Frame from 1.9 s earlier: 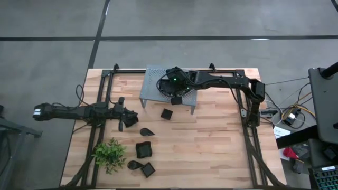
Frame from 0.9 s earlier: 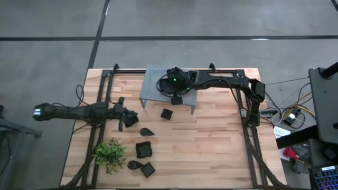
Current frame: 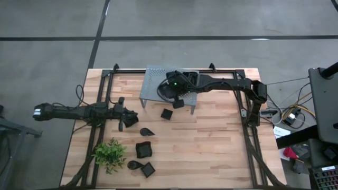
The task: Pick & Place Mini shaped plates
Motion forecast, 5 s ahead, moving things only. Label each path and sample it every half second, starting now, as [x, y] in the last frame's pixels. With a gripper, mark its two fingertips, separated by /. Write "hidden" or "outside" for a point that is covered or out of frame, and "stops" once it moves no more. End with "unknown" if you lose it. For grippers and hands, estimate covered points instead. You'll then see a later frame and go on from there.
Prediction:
robot's right gripper: [165, 92]/[165, 92] [164, 93]/[164, 93] [163, 109]/[163, 107] [165, 123]/[164, 119] [166, 124]/[166, 121] [166, 128]/[166, 125] [163, 125]/[163, 122] [164, 122]/[165, 119] [165, 119]/[165, 117] [165, 122]/[165, 122] [164, 126]/[164, 126]

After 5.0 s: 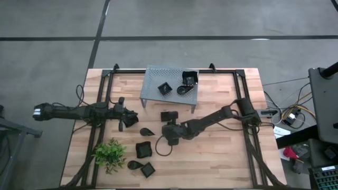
black square mini plate: [166, 117] [166, 117] [166, 117] [166, 119] [163, 121] [164, 104] [165, 91] [165, 87] stops
robot's right gripper: [164, 126]/[164, 126] [164, 124]/[164, 120] [165, 123]/[165, 119] [165, 123]/[165, 123] [163, 129]/[163, 129] [164, 113]/[164, 113] [167, 95]/[167, 95] [167, 92]/[167, 92] [167, 90]/[167, 90] stops

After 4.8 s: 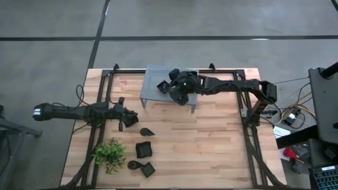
robot's left gripper: [138, 115]/[138, 115] [138, 115]/[138, 115] [138, 115]/[138, 115] [138, 115]/[138, 115] [138, 115]/[138, 115] [138, 115]/[138, 115] [137, 109]/[137, 109] [136, 106]/[136, 106] [139, 105]/[140, 107] [139, 114]/[140, 117] [135, 119]/[137, 122]
robot's right gripper: [168, 89]/[166, 86] [172, 102]/[172, 102] [177, 104]/[177, 104] [193, 99]/[193, 99] [207, 102]/[207, 102] [208, 104]/[208, 104] [207, 107]/[207, 107] [207, 107]/[207, 107] [207, 107]/[207, 107] [207, 112]/[207, 112] [211, 113]/[211, 113]

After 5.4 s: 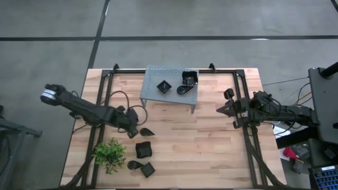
black wavy-edged mini plate: [130, 119] [130, 119] [131, 119] [136, 114] [149, 102] [164, 90] [177, 77] [183, 75] [189, 73] [189, 73] [189, 77]
robot's left gripper: [135, 122]/[137, 125] [134, 122]/[136, 125] [135, 124]/[135, 125] [138, 122]/[138, 122] [150, 110]/[150, 110] [162, 92]/[162, 92] [174, 84]/[174, 84] [183, 78]/[183, 78] [187, 78]/[187, 78] stops

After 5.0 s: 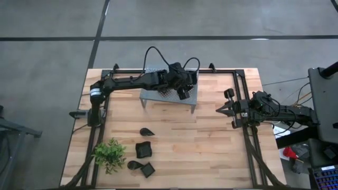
robot's left gripper: [188, 77]/[188, 79] [183, 82]/[185, 87] [173, 112]/[173, 117] [158, 131]/[159, 136] [152, 134]/[153, 138] [151, 134]/[152, 137] [152, 133]/[152, 133] [156, 132]/[156, 132] [165, 125]/[165, 125] [174, 103]/[174, 103] [181, 90]/[181, 90]

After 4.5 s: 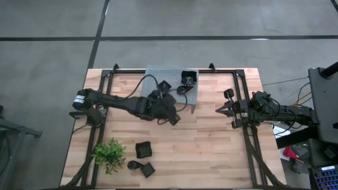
robot's left gripper: [174, 103]/[174, 103] [181, 90]/[181, 90] [181, 88]/[181, 88] [182, 87]/[182, 87] [185, 86]/[185, 86] [187, 88]/[187, 88] [186, 87]/[186, 87] [185, 88]/[185, 88] [184, 86]/[186, 89] [176, 103]/[178, 108] [166, 134]/[167, 139]

